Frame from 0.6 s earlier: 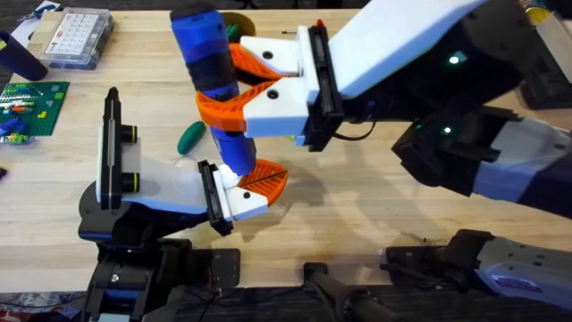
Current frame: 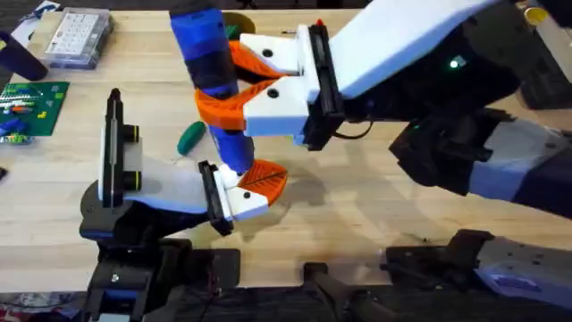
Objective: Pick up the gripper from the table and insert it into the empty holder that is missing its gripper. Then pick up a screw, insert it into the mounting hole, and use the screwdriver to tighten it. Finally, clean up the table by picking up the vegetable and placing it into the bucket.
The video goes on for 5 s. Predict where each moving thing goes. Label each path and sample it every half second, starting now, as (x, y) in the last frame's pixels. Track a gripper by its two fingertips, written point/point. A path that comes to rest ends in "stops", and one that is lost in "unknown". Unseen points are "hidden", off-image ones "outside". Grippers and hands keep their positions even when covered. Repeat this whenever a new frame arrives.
robot's right gripper: (195, 83)/(195, 79) (190, 67)/(191, 62) (192, 73)/(192, 69) (192, 76)/(192, 72) (192, 79)/(192, 76) (193, 80)/(193, 77) (190, 71)/(190, 68) (191, 74)/(191, 71) (193, 80)/(193, 76) stops

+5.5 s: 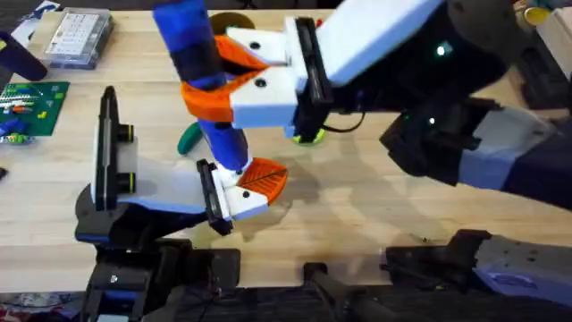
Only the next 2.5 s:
blue electric screwdriver: (205, 87) (189, 27) (259, 50) (278, 66) (297, 82) (308, 92)
robot's right gripper: (177, 69)/(177, 66) outside (243, 17)/(244, 14) (312, 46)/(312, 44) (319, 69)/(319, 67) (321, 79)/(319, 40)

